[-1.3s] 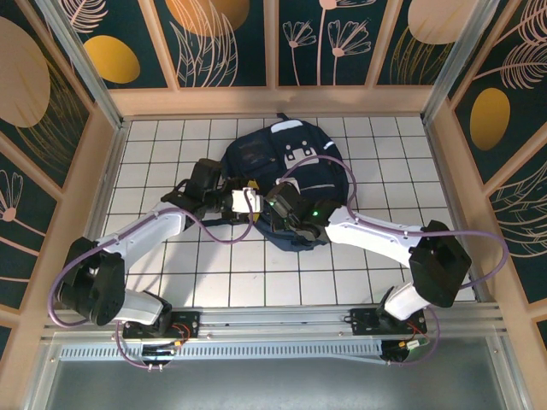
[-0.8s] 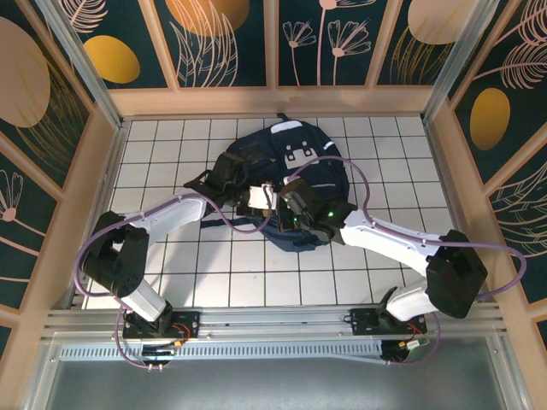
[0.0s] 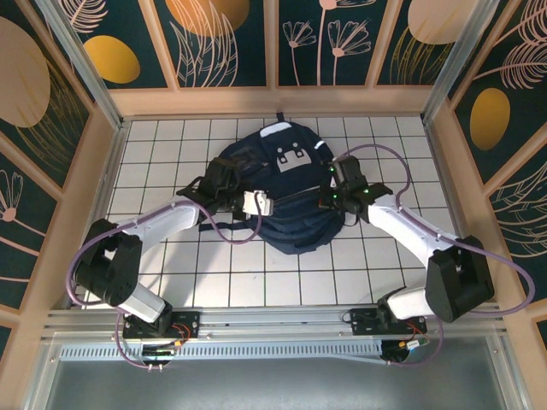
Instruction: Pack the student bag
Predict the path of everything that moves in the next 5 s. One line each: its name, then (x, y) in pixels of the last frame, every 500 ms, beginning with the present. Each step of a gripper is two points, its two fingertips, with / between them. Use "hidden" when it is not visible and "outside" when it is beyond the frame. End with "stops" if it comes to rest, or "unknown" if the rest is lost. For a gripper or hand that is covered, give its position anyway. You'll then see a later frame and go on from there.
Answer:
navy blue backpack: (281, 184) (273, 184) (277, 184) (282, 184) (283, 184) (277, 184) (266, 189) (261, 197) stops
robot's left gripper: (268, 204)/(268, 204) (248, 194)/(249, 195) (256, 176)/(258, 209) (271, 186)/(273, 208) (274, 204)/(274, 204) (271, 204)/(271, 205) (267, 211)/(267, 211) (271, 221)/(269, 231) (232, 154)/(255, 179) (155, 191)/(187, 192) (148, 186)/(179, 185)
robot's right gripper: (324, 196)/(324, 196) (321, 200)/(321, 200) (299, 211)/(299, 211) (291, 213)/(291, 213) (296, 212)/(296, 212) (308, 201)/(308, 201) (310, 193)/(310, 193) (340, 165)/(350, 160) (364, 170)/(397, 171) (364, 201)/(394, 204) (372, 187)/(401, 192)

